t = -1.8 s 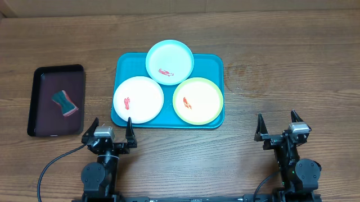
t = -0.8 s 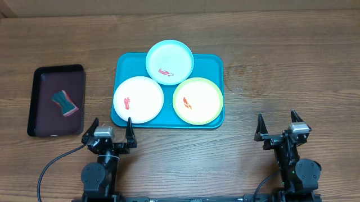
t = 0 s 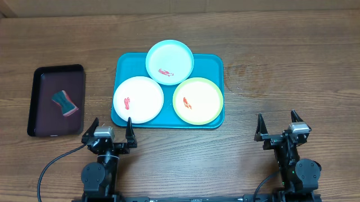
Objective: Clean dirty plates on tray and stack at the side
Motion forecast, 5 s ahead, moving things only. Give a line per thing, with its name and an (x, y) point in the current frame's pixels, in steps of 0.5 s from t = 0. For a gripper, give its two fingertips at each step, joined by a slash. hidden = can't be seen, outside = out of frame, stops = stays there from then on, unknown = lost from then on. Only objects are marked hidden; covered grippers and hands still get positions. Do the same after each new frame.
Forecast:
robot's left gripper: (98, 119)/(128, 118) (98, 119)/(128, 118) (98, 119)/(128, 118) (98, 118)/(128, 117) (107, 110)/(134, 126) (91, 80)/(127, 83) (51, 68)/(83, 50) (33, 94)/(54, 71) (51, 110)/(70, 93) (63, 103)/(64, 102) (61, 119)/(80, 102)

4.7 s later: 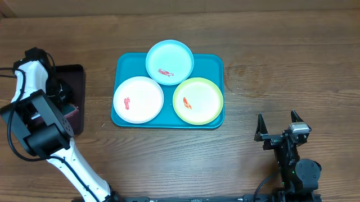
green and pink sponge: (65, 105) (67, 105) (66, 104) (67, 104) (57, 93) (77, 89) (105, 88) (133, 87) (140, 91) (141, 97) (142, 102)
robot's left gripper: (59, 109)/(70, 101) (68, 117)/(79, 106) (60, 118)/(80, 101) (68, 104)/(68, 104) (57, 95)/(57, 95) (61, 97)/(62, 97) (59, 80)/(59, 80) (131, 84)/(131, 84) (146, 99)/(146, 99) (138, 104)/(145, 102) (94, 77)/(122, 66)

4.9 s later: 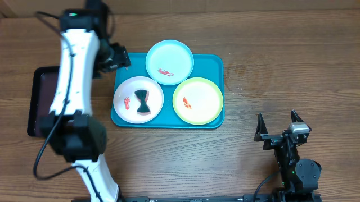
robot's left gripper: (104, 77)/(127, 68) (91, 81)/(119, 69) (91, 81)/(119, 69) (92, 80)/(120, 68) (97, 81)/(122, 71) (98, 81)/(123, 72) (98, 79)/(123, 69) (105, 77)/(122, 71) (126, 87)/(139, 84) (133, 97)/(143, 94) (121, 92)/(135, 88)
robot's right gripper: (260, 114)/(291, 111) (251, 117)/(281, 106) (242, 163)/(269, 129) (244, 111)/(267, 94) (200, 98)/(213, 96) (181, 80)/(194, 81) (158, 89)/(168, 88) (159, 95)/(167, 94) (163, 96)/(164, 96) stops

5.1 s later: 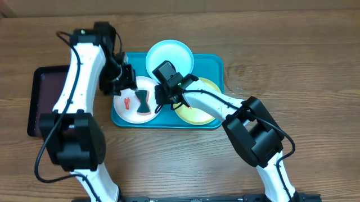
green and pink sponge: (142, 102) (142, 102) (142, 102) (135, 104) (124, 107) (137, 97) (127, 98) (114, 97) (137, 89) (123, 99) hidden
robot's left gripper: (122, 94)/(137, 90) (130, 100)/(142, 96) (139, 103)/(149, 100) (137, 104)/(139, 104) (120, 105)/(120, 105) (141, 95)/(141, 95) (122, 96)/(122, 96) (108, 91)/(108, 91) (138, 87)/(138, 87) (119, 99)/(119, 99) (97, 68)/(97, 68)

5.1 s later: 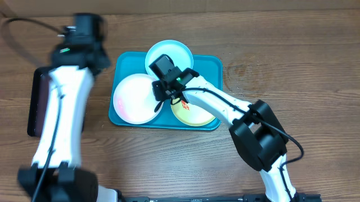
green and pink sponge: hidden (49, 92) (51, 91) (52, 91) (52, 91) (52, 91) (53, 91) (58, 89) (63, 88) stops
white plate: (138, 99) (142, 74) (142, 64) (139, 70) (172, 67) (218, 66) (250, 71) stops
light blue plate: (169, 62) (169, 62) (169, 62) (169, 62) (169, 62) (169, 62) (169, 62) (169, 62) (169, 62) (168, 63) (159, 67)
robot's left gripper: (85, 64)/(85, 64) (42, 87)/(42, 87) (45, 86)/(45, 86) (46, 85)/(46, 85) (46, 85)/(46, 85) (46, 85)/(46, 85) (47, 85)/(47, 85) (52, 83)/(52, 83) (58, 83)/(58, 83) stops
robot's right gripper: (162, 89)/(162, 89) (160, 61)/(160, 61) (151, 54)/(151, 54) (152, 56)/(152, 56) (187, 61)/(187, 61) (255, 66)/(255, 66) (268, 75)/(279, 80) (247, 50)/(264, 58) (189, 54)/(208, 51) (181, 67)/(192, 66) (155, 84)/(166, 81)

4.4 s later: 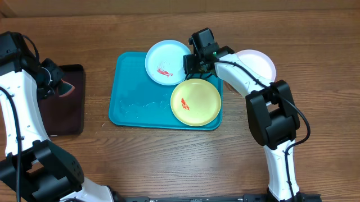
green and pink sponge: (64, 88) (64, 88) (64, 88) (64, 88) (64, 87) (67, 86) (87, 84) (142, 87) (143, 91) (140, 87) (136, 84)
light blue plate: (169, 62) (160, 66) (151, 70) (142, 74) (145, 84) stops
robot's left gripper: (59, 83)/(59, 83) (59, 83)/(59, 83) (59, 82)/(59, 82) (59, 83)/(59, 82) (60, 82)/(60, 82) (60, 82)/(60, 82) (81, 75)/(81, 75) (146, 81)/(146, 81) (146, 86)/(146, 86) (124, 89)/(125, 89) (146, 76)/(147, 76)
robot's right gripper: (184, 66)/(197, 64) (156, 86)/(167, 83) (159, 60)/(173, 55) (160, 70)/(171, 65) (166, 73)/(166, 73) (159, 74)/(168, 71) (164, 75)/(164, 75) (170, 85)/(170, 85) stops

